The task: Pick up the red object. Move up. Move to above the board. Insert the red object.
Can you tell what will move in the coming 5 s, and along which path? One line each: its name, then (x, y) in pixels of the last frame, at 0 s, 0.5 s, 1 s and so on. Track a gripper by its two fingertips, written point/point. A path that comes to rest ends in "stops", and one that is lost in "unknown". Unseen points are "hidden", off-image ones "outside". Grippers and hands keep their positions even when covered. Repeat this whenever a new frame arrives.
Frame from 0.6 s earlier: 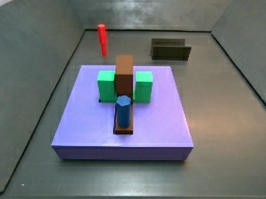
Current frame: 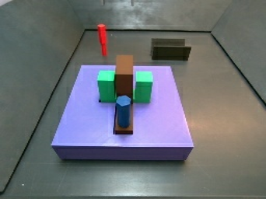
red peg: (103, 39) (103, 39) (103, 39) (101, 39) (100, 39) (98, 39) (98, 33) (97, 27) (97, 22) hidden hidden
gripper: (132, 4)/(104, 4) (123, 16)/(95, 15) (116, 26)/(89, 25) (113, 36)/(88, 34) (106, 37)/(95, 36) (104, 37)/(93, 36) (104, 37)/(93, 36) (105, 34)/(94, 33) (104, 14)/(92, 14) outside outside

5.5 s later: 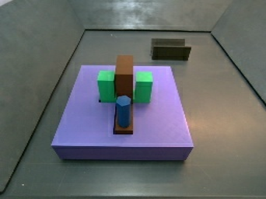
red peg: hidden hidden (139, 0) (133, 28) (132, 35) (130, 43) (128, 47) (127, 50) stops
gripper: outside outside outside (144, 23)/(125, 22) (130, 38)/(112, 37) (138, 41)/(120, 41) (137, 43)/(119, 42) (136, 47)/(119, 46) (133, 46)/(116, 44) (135, 45)/(118, 44) (135, 45)/(118, 44)

